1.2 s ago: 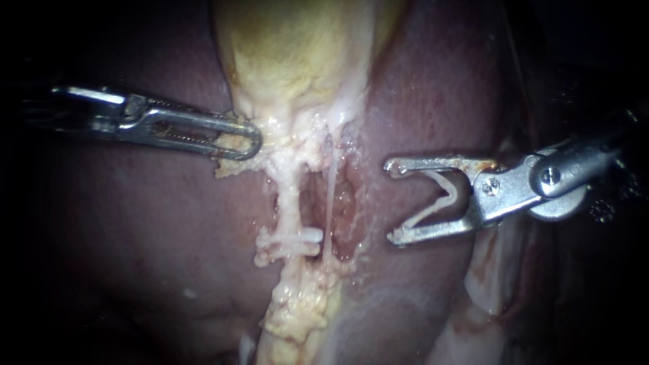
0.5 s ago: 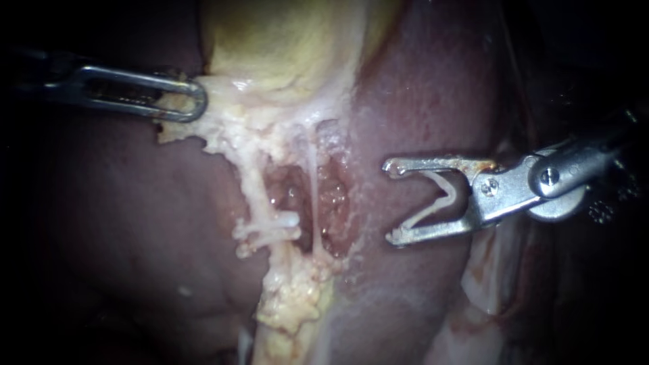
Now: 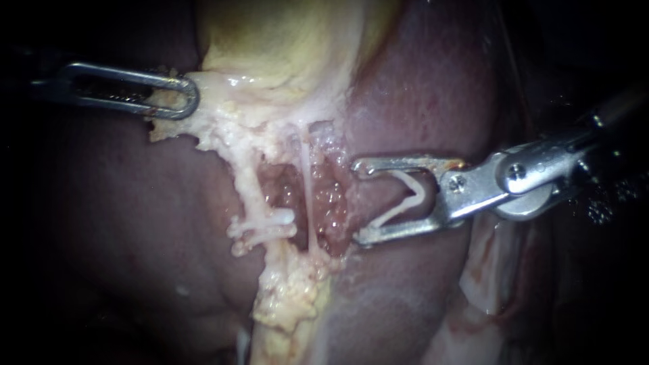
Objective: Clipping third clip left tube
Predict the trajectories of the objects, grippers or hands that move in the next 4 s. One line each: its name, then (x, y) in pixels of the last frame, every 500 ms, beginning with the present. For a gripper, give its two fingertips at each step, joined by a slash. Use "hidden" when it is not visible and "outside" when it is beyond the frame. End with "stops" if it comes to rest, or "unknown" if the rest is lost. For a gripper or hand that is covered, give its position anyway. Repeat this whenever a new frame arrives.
white surgical clip: (393, 198) (336, 205) (319, 204) (298, 204) (271, 203) (252, 201) stops
right gripper: (354, 165)/(356, 239) (301, 180)/(300, 244) (286, 180)/(287, 239) (266, 180)/(264, 240) (235, 178)/(234, 239) (214, 174)/(214, 232) (218, 175)/(213, 225) (209, 187)/(204, 207) (208, 192)/(206, 207)

